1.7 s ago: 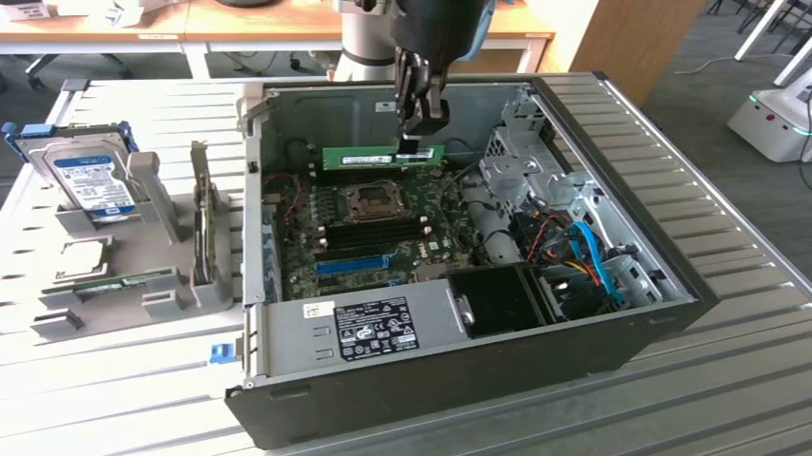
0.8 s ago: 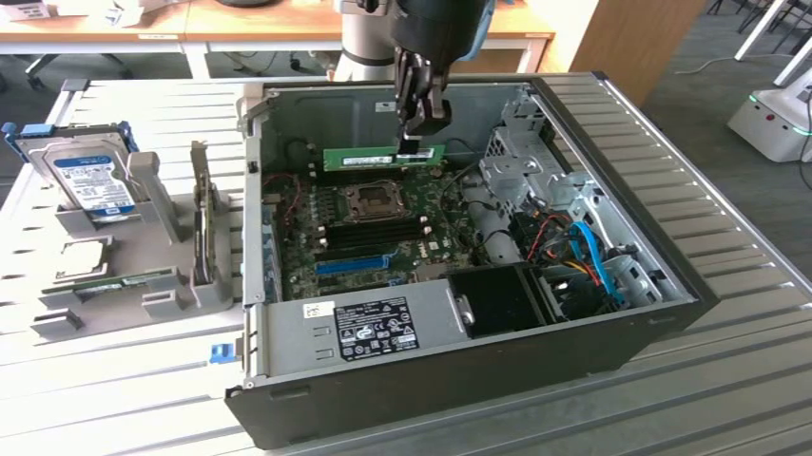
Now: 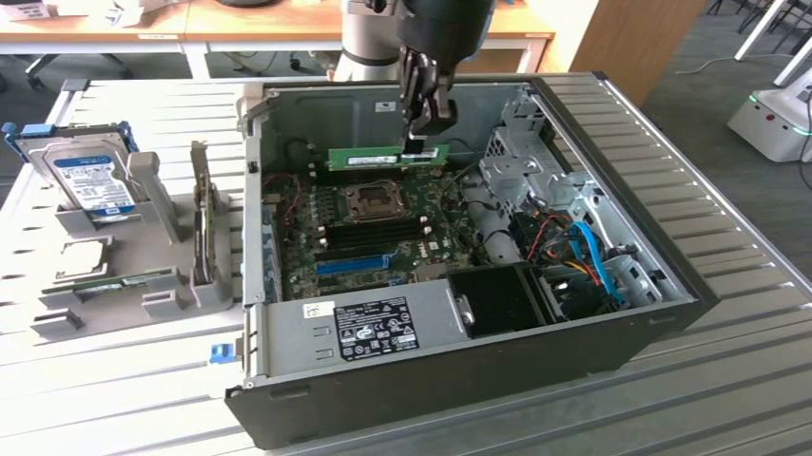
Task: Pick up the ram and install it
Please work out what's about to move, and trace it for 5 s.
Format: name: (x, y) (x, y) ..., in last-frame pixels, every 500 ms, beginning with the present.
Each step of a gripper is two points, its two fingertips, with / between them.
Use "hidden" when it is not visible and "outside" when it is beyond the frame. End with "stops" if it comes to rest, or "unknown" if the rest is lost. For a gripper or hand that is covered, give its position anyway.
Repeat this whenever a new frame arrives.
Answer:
green RAM stick: (388, 158) (389, 158) (389, 159) (389, 162) (389, 165) (388, 168) (387, 173) (387, 178) (387, 184) (386, 189) (386, 195)
black robot gripper: (414, 153)/(412, 148) (414, 153)/(413, 148) (415, 155)/(413, 149) (414, 158)/(412, 153) (413, 161)/(412, 156) (412, 165)/(411, 159) (411, 170)/(410, 165) (410, 176)/(408, 171) (409, 180)/(407, 175) (408, 186)/(407, 181) (407, 191)/(406, 186)

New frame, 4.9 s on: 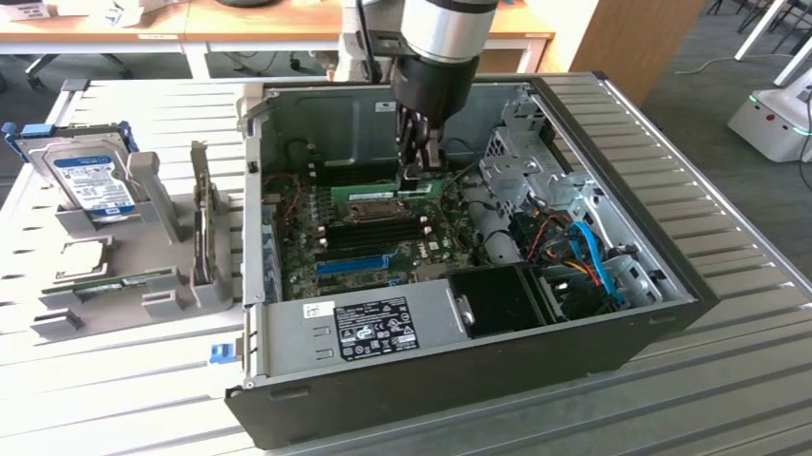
green RAM stick: (386, 194) (386, 199) (386, 204) (386, 208) (385, 211) (385, 213) (384, 216) (384, 219) stops
black robot gripper: (407, 190)/(406, 185) (407, 195)/(406, 190) (407, 200)/(406, 195) (406, 204)/(405, 199) (406, 207)/(404, 202) (405, 210)/(404, 205) (405, 213)/(404, 208) (404, 216)/(403, 211) stops

